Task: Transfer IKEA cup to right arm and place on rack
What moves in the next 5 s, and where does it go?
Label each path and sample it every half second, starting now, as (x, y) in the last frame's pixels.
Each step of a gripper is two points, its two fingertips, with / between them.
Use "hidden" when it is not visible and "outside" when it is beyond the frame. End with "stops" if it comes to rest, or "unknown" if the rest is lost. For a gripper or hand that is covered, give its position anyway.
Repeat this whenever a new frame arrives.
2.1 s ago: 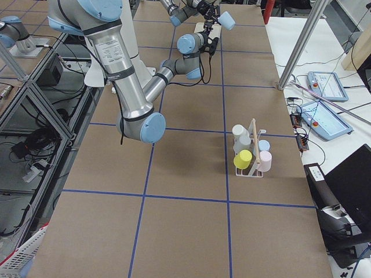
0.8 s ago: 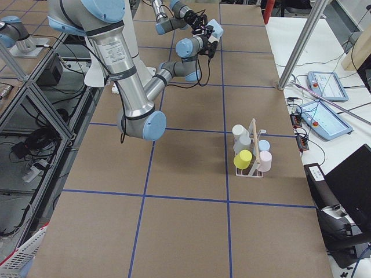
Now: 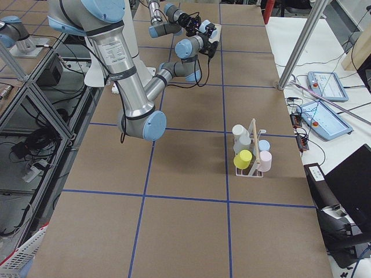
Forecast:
light blue cup: (208, 29) (208, 30) (209, 32) (209, 34) (209, 35) (208, 35) (207, 36) (208, 36) (209, 36) (219, 41) (232, 48)
robot's left gripper: (203, 32)/(204, 32) (203, 33)/(204, 32) (204, 35)/(204, 35) (204, 36)/(204, 35) (203, 38)/(203, 37) (202, 38)/(202, 38) (201, 39)/(201, 38) (200, 39)/(201, 37) (196, 43)/(204, 30) stops
robot's right gripper: (215, 28)/(209, 43) (215, 29)/(209, 44) (214, 30)/(209, 44) (214, 30)/(209, 44) (214, 30)/(208, 44) (214, 30)/(208, 44) (214, 30)/(208, 45) (214, 32)/(210, 42) (215, 32)/(211, 42) (224, 33)/(220, 44) (236, 42)/(234, 54)

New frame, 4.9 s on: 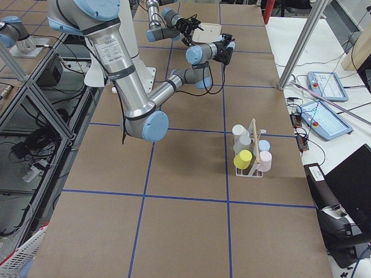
light blue cup: (228, 45) (246, 57) (258, 69) (269, 83) (275, 97) (277, 105) (277, 112) (277, 119) (275, 122) (272, 125) (269, 128)
robot's left gripper: (196, 44)/(203, 30) (200, 49)/(204, 36) (208, 49)/(212, 42) (211, 42)/(215, 40) (215, 31)/(218, 34) (218, 18)/(219, 24) (216, 11)/(215, 17) (215, 5)/(214, 11) stops
robot's right gripper: (234, 40)/(231, 51) (250, 51)/(248, 63) (266, 65)/(264, 76) (275, 78)/(274, 88) (284, 93)/(284, 102) (288, 104)/(288, 113) (290, 108)/(290, 117) (287, 114)/(286, 123) (282, 122)/(283, 130) (280, 121)/(281, 130) (277, 123)/(278, 131)

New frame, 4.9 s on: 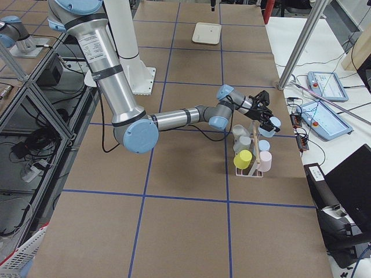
light blue cup: (270, 127) (267, 129) (263, 134) (261, 137) (261, 137) hidden hidden hidden (261, 137) stops
robot's left gripper: (214, 5)/(213, 11) (214, 5)/(213, 11) (214, 5)/(213, 11) (214, 5)/(213, 11) (214, 5)/(213, 10) outside/(215, 4) outside outside outside outside outside
robot's right gripper: (277, 122)/(278, 131) (274, 124)/(275, 132) (272, 124)/(273, 133) (271, 121)/(272, 132) (274, 115)/(276, 127) (280, 115)/(285, 128) (269, 131)/(275, 147) (246, 144)/(254, 162) (228, 140)/(234, 158) (218, 152)/(223, 171) (210, 162)/(214, 181)

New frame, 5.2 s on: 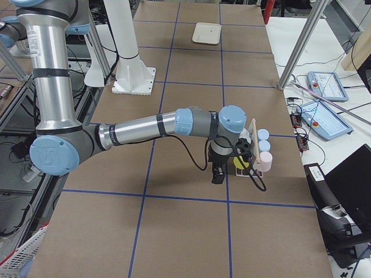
robot's right gripper: (210, 162)/(214, 181) (211, 161)/(214, 180) (216, 167)/(218, 187) (220, 175)/(221, 196) (213, 179)/(213, 200) (208, 180)/(208, 201) (208, 180)/(207, 202) (207, 180)/(206, 201) (206, 182)/(205, 203) (205, 186)/(202, 207) (205, 186)/(202, 208)

